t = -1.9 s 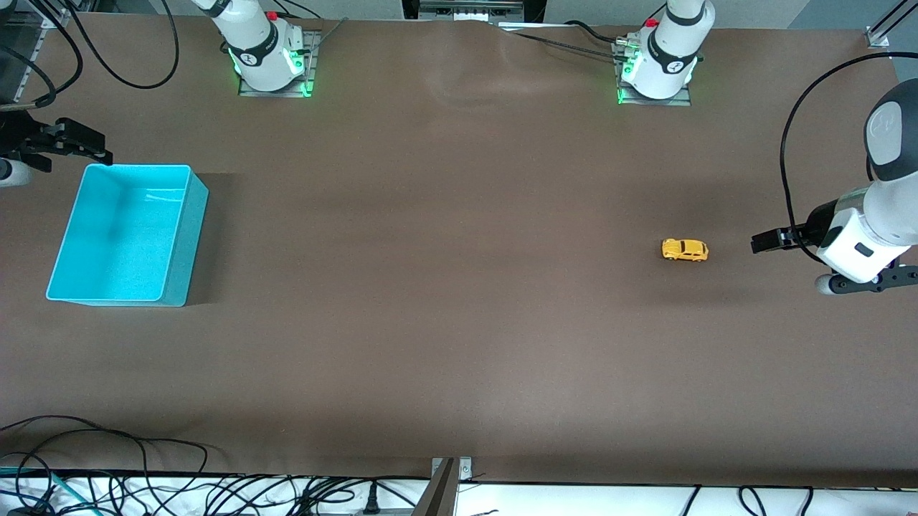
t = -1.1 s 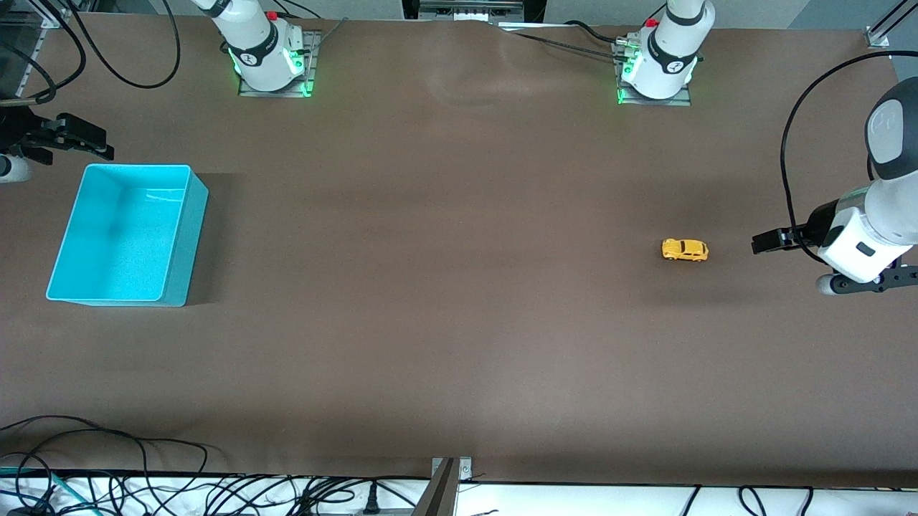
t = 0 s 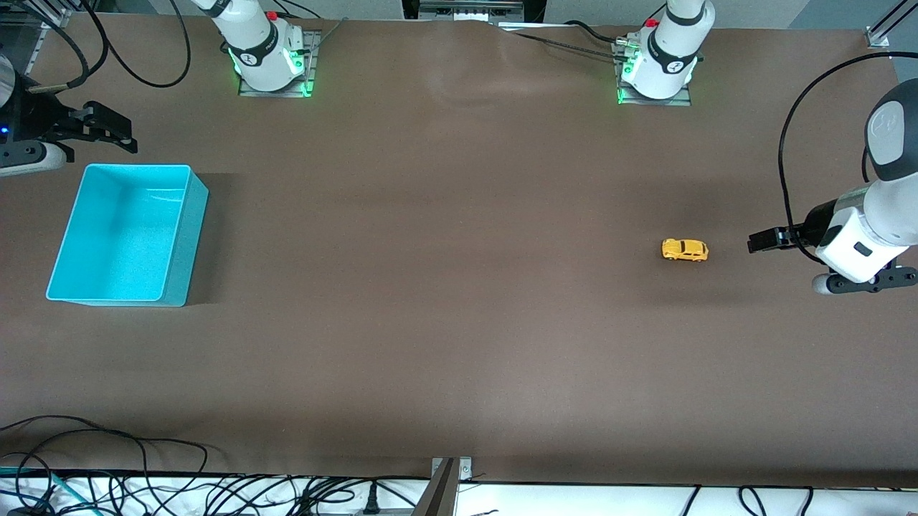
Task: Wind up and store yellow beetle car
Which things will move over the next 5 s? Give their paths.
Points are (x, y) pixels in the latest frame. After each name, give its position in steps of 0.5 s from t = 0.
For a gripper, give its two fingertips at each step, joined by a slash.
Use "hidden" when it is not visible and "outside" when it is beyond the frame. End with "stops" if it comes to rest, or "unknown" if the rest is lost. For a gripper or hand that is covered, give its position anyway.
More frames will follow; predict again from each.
robot's left gripper: (751, 246)/(800, 241) (752, 246)/(800, 241) (749, 246)/(797, 242) (745, 244)/(793, 241) (744, 244)/(792, 241) (744, 243)/(791, 241) (735, 248)/(778, 235) (730, 272)/(751, 238) (720, 280)/(724, 241) (703, 275)/(702, 238) (695, 269)/(690, 233)
robot's right gripper: (74, 156)/(131, 147) (75, 159)/(132, 151) (77, 161)/(134, 152) (78, 162)/(135, 154) (79, 162)/(135, 154) (79, 162)/(135, 154) (79, 162)/(135, 154) (83, 165)/(138, 157) stops

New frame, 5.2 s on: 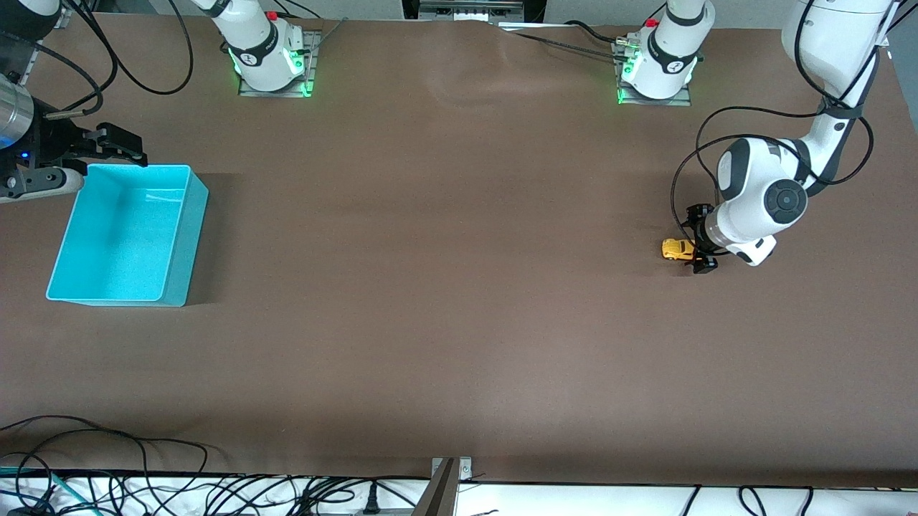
yellow beetle toy car: (686, 249) (685, 249) (679, 246) (653, 246) (626, 245) (644, 246) (680, 249) (714, 253) (716, 254) (656, 252) (485, 259)
robot's left gripper: (687, 264)/(683, 228) (686, 259)/(682, 230) (681, 255)/(679, 238) (633, 251)/(632, 234) (617, 252)/(616, 235) (640, 256)/(639, 239) (679, 259)/(678, 242) (715, 262)/(715, 246) (716, 264)/(716, 245) (715, 276)/(714, 241) (722, 277)/(723, 240)

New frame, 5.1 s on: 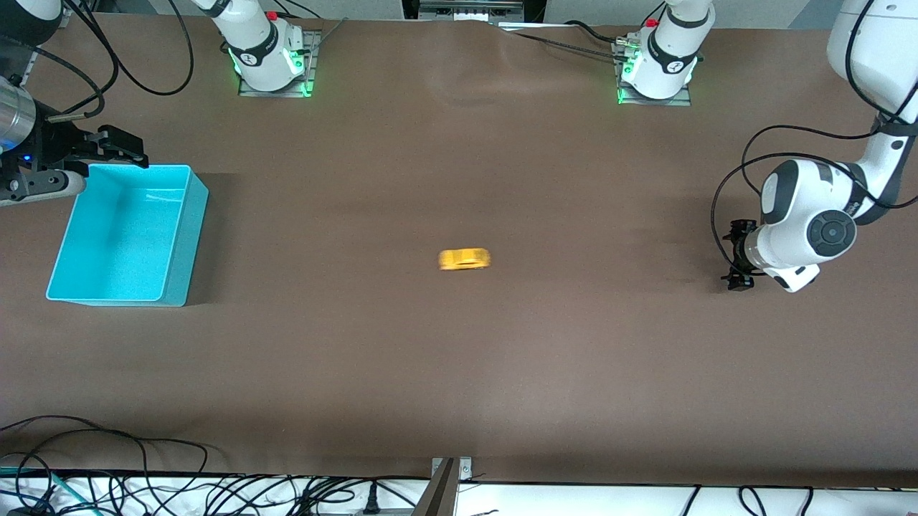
yellow beetle toy car: (465, 259) (238, 280) (227, 287) (227, 287) (227, 287) (227, 287) (227, 287) (227, 287) (227, 287) (223, 275) (210, 257)
robot's left gripper: (724, 277)/(725, 240) (750, 294)/(758, 254) (752, 297)/(777, 262) (776, 276)/(813, 247) (770, 251)/(823, 248) (761, 248)/(815, 251) stops
robot's right gripper: (88, 171)/(143, 162) (86, 170)/(141, 162) (84, 170)/(138, 162) (105, 182)/(159, 172) (145, 235)/(190, 218) (176, 275)/(206, 240) (207, 307)/(224, 269) (220, 308)/(233, 271) (224, 303)/(236, 268) (220, 288)/(224, 271) (212, 261)/(215, 243)

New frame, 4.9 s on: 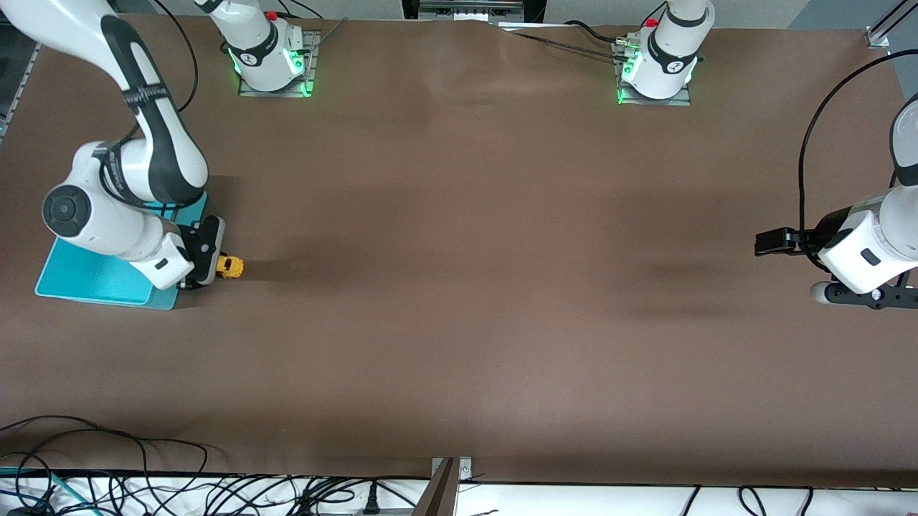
yellow beetle toy car: (219, 267) (184, 233) (126, 212) (119, 213) (122, 218) (126, 217) stops
robot's right gripper: (216, 274)/(220, 256) (180, 242)/(181, 224) (126, 213)/(119, 197) (119, 212)/(109, 198) (127, 217)/(118, 205) (130, 215)/(122, 203) (132, 216)/(120, 196) (105, 219)/(91, 187) (88, 230)/(90, 189) (91, 225)/(118, 183) (96, 208)/(145, 181)

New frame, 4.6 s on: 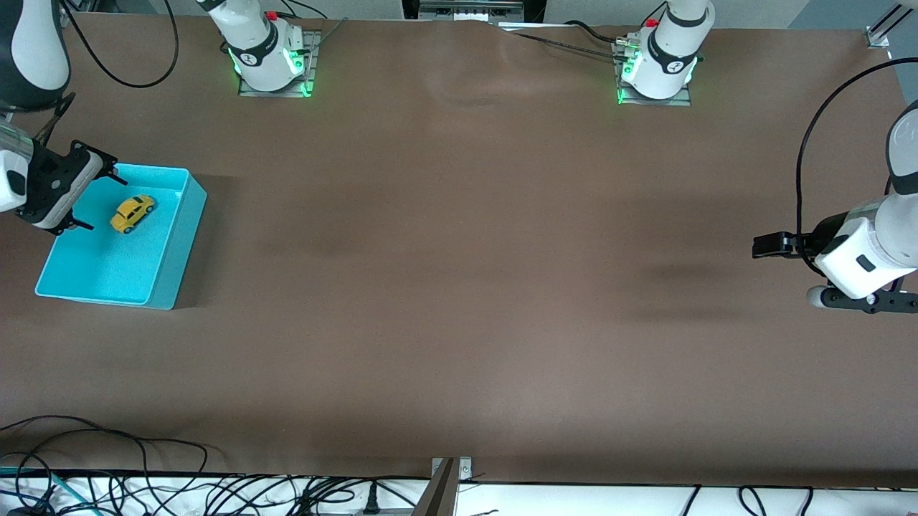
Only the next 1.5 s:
robot's right gripper: (90, 224)/(120, 184) (99, 202)/(151, 178) (111, 177)/(168, 169) (102, 169)/(160, 164)

